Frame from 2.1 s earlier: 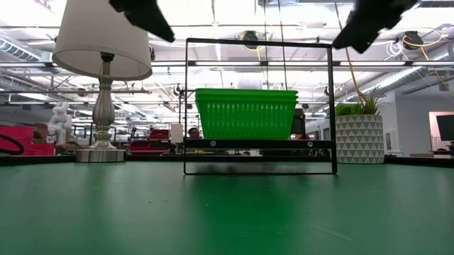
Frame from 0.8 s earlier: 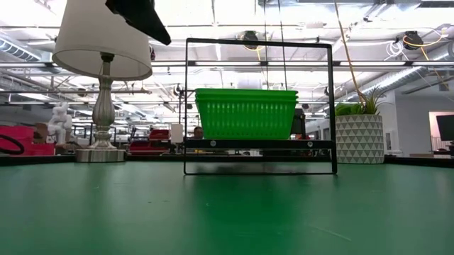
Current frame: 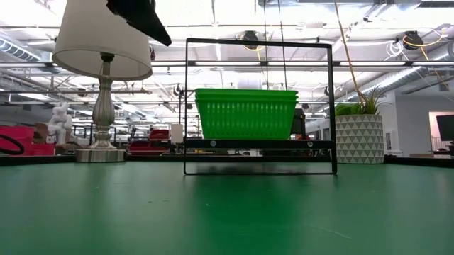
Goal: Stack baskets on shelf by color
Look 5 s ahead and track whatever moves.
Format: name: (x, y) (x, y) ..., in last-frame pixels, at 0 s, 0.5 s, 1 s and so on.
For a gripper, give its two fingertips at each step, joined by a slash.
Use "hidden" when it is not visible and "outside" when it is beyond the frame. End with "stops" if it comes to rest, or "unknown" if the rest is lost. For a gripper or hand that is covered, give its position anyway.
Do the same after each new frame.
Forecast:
black perforated plastic basket: hidden hidden hidden (302, 28) (263, 41) (240, 63) (241, 89) (241, 98) (223, 115) (228, 127) hidden
robot's left gripper: (172, 44)/(171, 42) (165, 50)/(163, 50) (159, 55)/(156, 56) (158, 55)/(156, 55) (156, 53)/(153, 52) (156, 54)/(154, 53) stops
robot's right gripper: outside outside (419, 12)/(418, 12) (340, 10)/(340, 10) (290, 17)/(290, 17) (278, 51)/(277, 51) (277, 77)/(277, 77) (278, 84)/(277, 83) (259, 98)/(257, 96) (268, 106)/(267, 105) (277, 105)/(275, 104)

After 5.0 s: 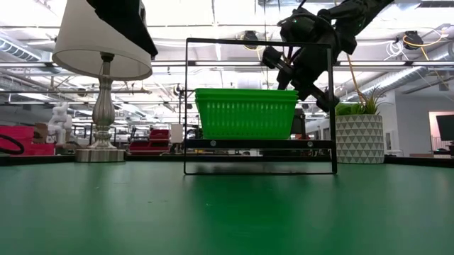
robot's left gripper: (158, 55)/(157, 54) (158, 55)/(157, 54) (158, 55)/(157, 54) (157, 57)/(156, 56) (165, 82)/(166, 86) (181, 106)/(183, 110) (194, 114)/(196, 119) (198, 114)/(199, 119) (191, 105)/(192, 109) (167, 52)/(167, 48) (144, 32)/(143, 31)
robot's right gripper: (277, 105)/(275, 104) (275, 103)/(273, 101) (275, 100)/(272, 98) (284, 87)/(274, 80) (282, 70)/(278, 70) (283, 95)/(282, 95) (279, 111)/(279, 111) (276, 114)/(276, 114) (282, 103)/(282, 103) (293, 53)/(293, 53) (316, 40)/(316, 40)

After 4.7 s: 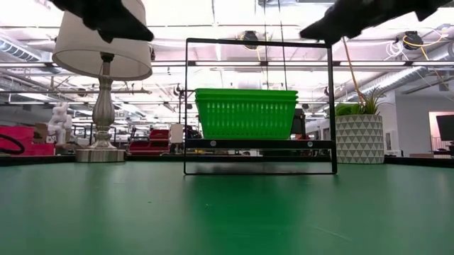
robot's left gripper: (156, 38)/(156, 37) (133, 46)/(133, 46) (118, 63)/(118, 63) (118, 65)/(118, 65) (118, 67)/(117, 67) (117, 66)/(117, 65) (110, 56)/(109, 55) (93, 35)/(93, 35) (89, 39)/(88, 39) (98, 49)/(97, 48) (100, 51)/(98, 50)
robot's right gripper: (302, 33)/(302, 33) (322, 52)/(322, 52) (333, 68)/(333, 68) (339, 67)/(339, 67) (349, 54)/(349, 54) (356, 56)/(356, 56) (357, 69)/(357, 69) stops

